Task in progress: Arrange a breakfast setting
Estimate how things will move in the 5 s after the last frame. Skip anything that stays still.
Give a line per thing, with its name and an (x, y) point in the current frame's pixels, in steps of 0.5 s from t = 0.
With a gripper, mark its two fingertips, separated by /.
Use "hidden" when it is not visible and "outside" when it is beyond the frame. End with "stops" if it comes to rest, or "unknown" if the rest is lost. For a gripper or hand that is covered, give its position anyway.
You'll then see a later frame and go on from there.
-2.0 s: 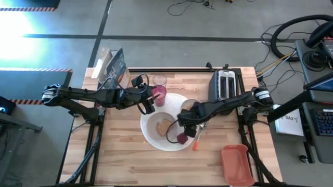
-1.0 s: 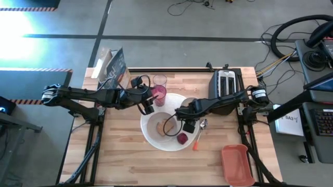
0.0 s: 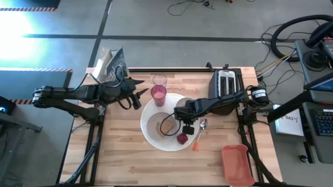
robot's left gripper: (145, 82)/(148, 88) (142, 81)/(145, 87) (141, 81)/(144, 87) (139, 80)/(142, 87) stops
robot's right gripper: (185, 121)/(185, 120) (183, 123)/(183, 123) (182, 123)/(182, 120) (186, 124)/(186, 120) (187, 117)/(187, 113) (195, 117)/(195, 113) (197, 116)/(196, 113) (198, 115)/(198, 112) (199, 116)/(199, 113) (200, 116)/(199, 113) (202, 114)/(202, 111)

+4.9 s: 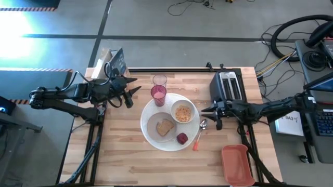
robot's left gripper: (138, 80)/(141, 86) (138, 79)/(141, 86) (138, 80)/(141, 86) (138, 80)/(141, 86) (139, 80)/(142, 86) (145, 84)/(148, 91) (134, 85)/(136, 90) (128, 91)/(129, 96) (130, 96)/(132, 101) stops
robot's right gripper: (201, 115)/(200, 112) (208, 111)/(207, 107) (214, 114)/(213, 110) (217, 113)/(215, 109) (215, 114)/(213, 110) stops

